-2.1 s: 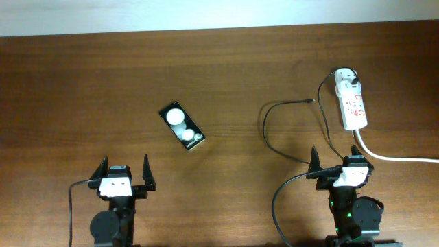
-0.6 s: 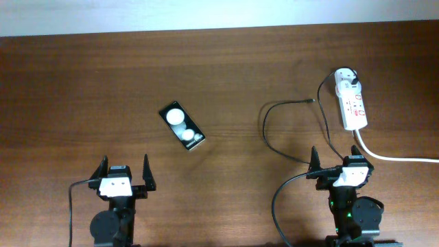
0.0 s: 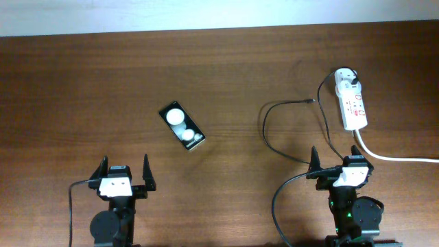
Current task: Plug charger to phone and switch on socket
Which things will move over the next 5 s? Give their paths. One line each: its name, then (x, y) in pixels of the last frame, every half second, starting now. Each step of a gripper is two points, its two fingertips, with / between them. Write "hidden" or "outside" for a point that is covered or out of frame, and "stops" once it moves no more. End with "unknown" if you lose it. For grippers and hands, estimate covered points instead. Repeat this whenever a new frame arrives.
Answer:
robot's left gripper: (107, 158)/(145, 156) (113, 157)/(149, 155) (101, 154)/(140, 151) (115, 145)/(152, 142) (118, 154)/(154, 151) (119, 155)/(155, 151) (149, 101)/(184, 89) (165, 122)/(191, 105) (166, 127)/(189, 108) (169, 134)/(193, 116) (170, 136)/(193, 118)

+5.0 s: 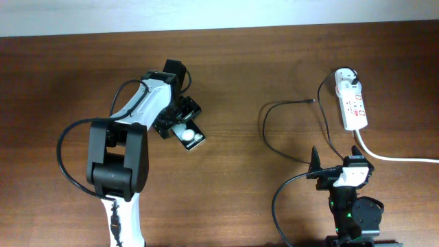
black Galaxy phone: (182, 126) (182, 126) (182, 126) (153, 103) (145, 133) (177, 126) (209, 119) (218, 114) (202, 116) (191, 118) (195, 116)
robot's left gripper: (170, 136)/(193, 118) (172, 134)/(192, 120) (173, 133)/(192, 120) (139, 108)/(165, 90) (128, 140)/(156, 122) (184, 133)/(205, 116) (216, 128)/(230, 104) (217, 124)/(230, 101) (198, 120)/(214, 101) (181, 130)/(196, 110) (187, 120)/(199, 97)
robot's right gripper: (315, 147)/(352, 146) (315, 147)/(352, 146) (315, 147)/(352, 146) (315, 147)/(352, 146) (315, 147)/(352, 146) (315, 147)/(352, 146) (315, 147)/(352, 146) (314, 147)/(351, 146) (273, 185)/(273, 183) (278, 161)/(302, 155) (182, 123)/(200, 118)

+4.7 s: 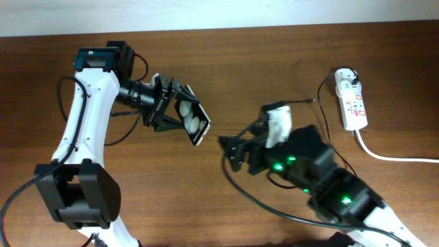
black Galaxy phone: (191, 116) (198, 117) (211, 125) (224, 131) (227, 128) (216, 128) (205, 129) (190, 127) (190, 131) (204, 139) (204, 140)
robot's left gripper: (185, 125)/(198, 103) (192, 123)/(205, 101) (161, 119)/(176, 96) (71, 239)/(111, 211) (167, 184)/(159, 153) (193, 150)/(188, 123) (199, 133)/(197, 119) (198, 124)/(198, 123) (188, 124)/(188, 123) (210, 137)/(210, 136) (210, 136)/(210, 136)
robot's right gripper: (227, 139)/(257, 129) (187, 119)/(202, 115) (219, 120)/(219, 120) (232, 119)/(232, 119) (235, 112)/(235, 112) (223, 114)/(223, 114) (214, 119)/(215, 119) (215, 116)/(218, 121) (241, 136)/(262, 161) (291, 147)/(315, 175) (282, 95)/(296, 109)

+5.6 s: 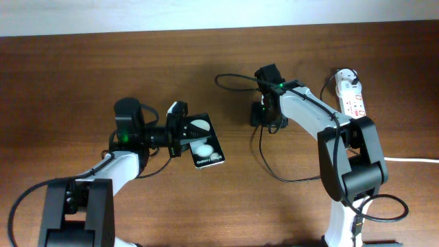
black Galaxy phone: (204, 141) (203, 135) (203, 130) (193, 129) (193, 127) (193, 128) (193, 129) (194, 129) (194, 128) (198, 126) (207, 123)
black charger cable: (313, 139) (315, 146) (316, 153) (304, 161) (302, 161) (301, 160) (300, 160) (299, 160) (299, 160) (300, 160) (304, 161)
robot's left gripper: (210, 136)/(210, 136) (210, 136)/(210, 136) (209, 126)/(209, 125) (198, 124)/(198, 124) (197, 121)/(197, 121) (198, 124)/(198, 123) (198, 125)/(198, 124) (200, 126)/(200, 126) (201, 123)/(201, 123) (204, 124)/(204, 124) (213, 119)/(213, 119)
robot's right gripper: (253, 121)/(270, 122) (265, 120)/(265, 120) (257, 157)/(257, 157) (222, 175)/(222, 174) (214, 174)/(214, 174) (213, 173)/(213, 173) (212, 173)/(212, 173) (204, 169)/(212, 166) (209, 171)/(215, 168) (208, 168)/(214, 166) (264, 190)/(302, 176)

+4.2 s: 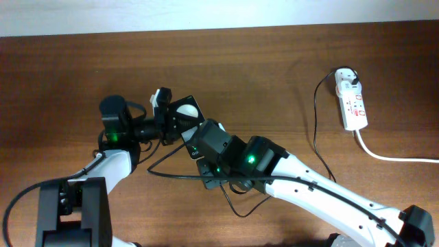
black Galaxy phone: (193, 128) (202, 125) (214, 113) (222, 113) (228, 118) (232, 121) stops
robot's left gripper: (200, 123)/(200, 123) (209, 131)/(209, 131) (222, 101)/(222, 101) (241, 115)/(241, 115) (229, 115)/(249, 110) (217, 116)/(241, 112) (162, 122)/(195, 121) (104, 200)/(148, 201) (61, 244)/(109, 227) outside outside
robot's right gripper: (209, 168)/(210, 168) (218, 175)/(233, 170) (284, 195)/(322, 179) (284, 195)/(322, 179) (284, 195)/(322, 179) (284, 194)/(322, 179) (284, 194)/(322, 179) (284, 194)/(322, 179) (283, 196)/(321, 181) (277, 183)/(309, 173) (335, 137)/(335, 137)

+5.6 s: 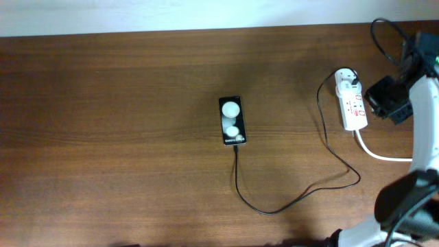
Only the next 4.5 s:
robot's left gripper: outside outside outside outside outside outside outside (47, 214)/(94, 196) (88, 165)/(124, 153) (98, 163)/(133, 153)
robot's right gripper: (375, 111)/(375, 111) (362, 91)/(362, 91) (358, 93)/(359, 94) (373, 120)/(373, 120) (431, 86)/(431, 86) (408, 35)/(409, 36) (423, 174)/(428, 169) outside outside outside

